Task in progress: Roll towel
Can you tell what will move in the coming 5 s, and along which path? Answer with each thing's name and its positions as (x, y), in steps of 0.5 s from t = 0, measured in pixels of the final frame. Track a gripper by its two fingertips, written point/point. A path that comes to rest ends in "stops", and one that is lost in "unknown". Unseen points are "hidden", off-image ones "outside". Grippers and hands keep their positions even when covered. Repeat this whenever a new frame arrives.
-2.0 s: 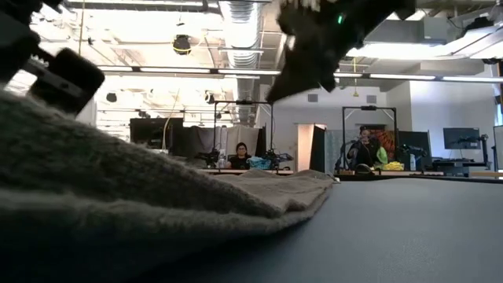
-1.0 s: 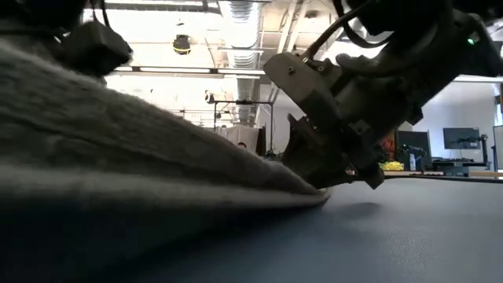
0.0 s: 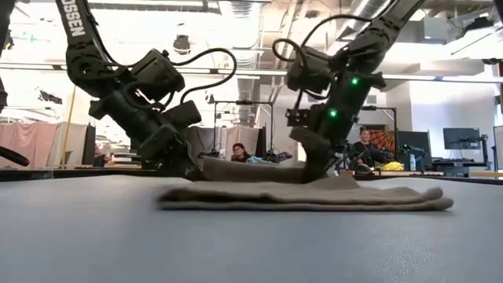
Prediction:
grey-brown woven towel: (303, 189) (310, 189) (316, 189) (321, 189) (312, 192) (299, 197) (296, 198) (297, 198) (299, 198) (297, 198) (289, 198)
left gripper: (200, 183)/(207, 180) (199, 163)/(206, 158) (198, 143)/(204, 136) (215, 157)/(222, 149) (214, 200)/(229, 193) (177, 188)/(198, 182) (172, 159)/(195, 152) (118, 194)/(166, 181) (77, 221)/(145, 205) (90, 220)/(141, 204) (98, 215)/(114, 204)
right gripper: (308, 186)/(303, 182) (333, 166)/(329, 162) (359, 147)/(354, 142) (380, 161)/(374, 157) (390, 202)/(379, 198) (385, 168)/(374, 164) (388, 106)/(375, 100) (451, 163)/(414, 154) (501, 211)/(448, 201) (496, 222)/(458, 211) (483, 225)/(464, 212)

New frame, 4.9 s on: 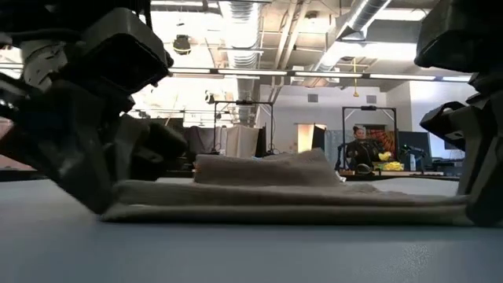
grey-brown woven towel: (291, 197) (280, 203) (270, 209) (263, 212) (263, 212) (263, 212) (263, 212) (260, 212) (251, 211) stops
left gripper: (106, 214)/(123, 203) (65, 218)/(76, 207) (24, 222)/(28, 211) (0, 217)/(0, 206) (0, 199)/(0, 185) (0, 192)/(10, 174) (0, 222)/(27, 200) (0, 236)/(0, 218) (0, 224)/(0, 212) (0, 226)/(0, 210) (1, 226)/(3, 207)
right gripper: (481, 225)/(462, 212) (489, 227)/(472, 213) (498, 228)/(481, 214) (501, 230)/(487, 215) (501, 231)/(486, 216) (501, 231)/(486, 216) (501, 231)/(484, 216) (497, 231)/(480, 216) (493, 231)/(476, 216) (491, 231)/(474, 216) (487, 230)/(470, 216)

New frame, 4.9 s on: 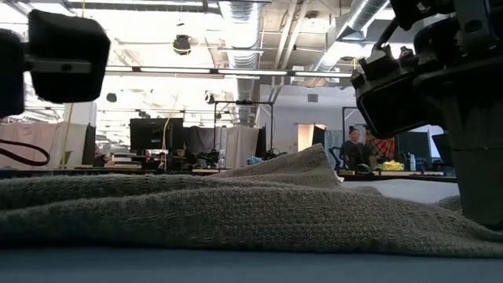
left gripper: (0, 228)/(0, 208) (5, 217)/(13, 200) (10, 205)/(25, 193) (16, 194)/(38, 185) (41, 188)/(64, 179) (51, 188)/(74, 179) (58, 190)/(79, 180) (64, 192)/(85, 181) (56, 194)/(80, 183) (53, 196)/(78, 183) (50, 197)/(76, 184)
right gripper: (489, 230)/(472, 216) (478, 228)/(463, 215) (467, 226)/(453, 214) (456, 224)/(444, 212) (455, 222)/(443, 211) (468, 210)/(460, 197) (486, 195)/(481, 179) (501, 181)/(501, 161) (501, 215)/(484, 190) (501, 230)/(467, 202) (501, 240)/(472, 212)

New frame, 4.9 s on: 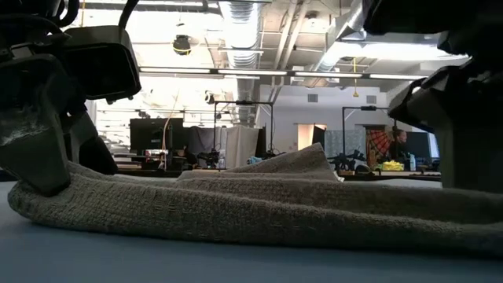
grey-brown woven towel: (257, 207) (258, 208) (257, 209) (254, 209) (251, 209) (248, 208) (249, 211) (251, 214) (253, 217) (246, 211) (240, 204)
left gripper: (51, 197)/(77, 184) (46, 198)/(73, 185) (37, 188)/(65, 177) (25, 189)/(45, 177) (13, 193)/(22, 181) (0, 197)/(0, 185) (0, 210)/(0, 195) (0, 223)/(0, 206) (0, 236)/(0, 216) (10, 206)/(20, 190) (19, 175)/(39, 164)
right gripper: (501, 240)/(465, 211) (501, 240)/(497, 219) (501, 221)/(501, 206) (501, 219)/(501, 204) (501, 223)/(501, 208) (501, 226)/(501, 211) (501, 229)/(501, 213) (501, 232)/(501, 216) stops

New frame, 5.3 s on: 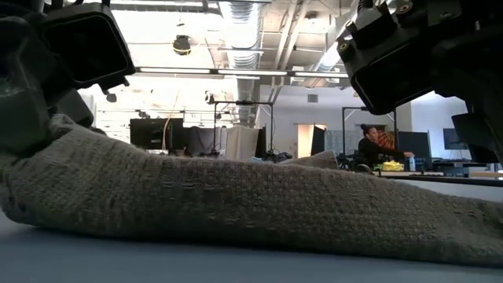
grey-brown woven towel: (236, 200) (251, 208) (261, 205) (256, 207) (251, 209) (248, 211) (247, 213) (246, 214) (246, 215) (251, 201) (254, 197)
left gripper: (25, 157)/(51, 148) (5, 191)/(11, 183) (2, 200)/(6, 191) (8, 198)/(20, 188) (14, 196)/(35, 184) (15, 197)/(41, 184) (9, 200)/(36, 187) (6, 201)/(32, 188) (3, 201)/(26, 188) (6, 190)/(33, 179) (20, 187)/(46, 175)
right gripper: (501, 234)/(501, 219) (501, 212)/(497, 198) (501, 188)/(501, 174) (501, 205)/(501, 187) (501, 222)/(501, 200) (501, 219)/(501, 197) (501, 198)/(501, 178) (501, 226)/(501, 201) (501, 246)/(501, 220) (501, 216)/(501, 200) (501, 182)/(497, 170)

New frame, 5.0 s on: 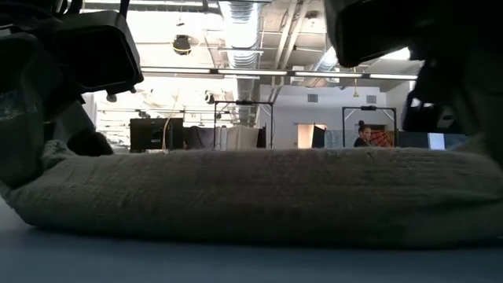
grey-brown woven towel: (254, 197) (251, 204) (260, 200) (254, 195) (246, 193) (244, 193) (249, 197) (255, 203) (259, 203) (260, 203) (266, 201)
left gripper: (20, 187)/(46, 175) (9, 201)/(36, 188) (36, 187)/(60, 173) (19, 181)/(41, 168) (0, 153)/(14, 142) (0, 106)/(0, 98) (58, 158)/(66, 150) (94, 191)/(109, 186) (98, 206)/(115, 202) (101, 209)/(118, 205) (101, 210)/(117, 206)
right gripper: (501, 182)/(497, 170) (454, 226)/(445, 215) (451, 226)/(443, 215) (432, 225)/(425, 214) (424, 225)/(417, 214) (430, 226)/(423, 215) (429, 226)/(422, 215) (429, 226)/(422, 215) (437, 224)/(429, 214) (473, 217)/(459, 210) (479, 159)/(466, 154)

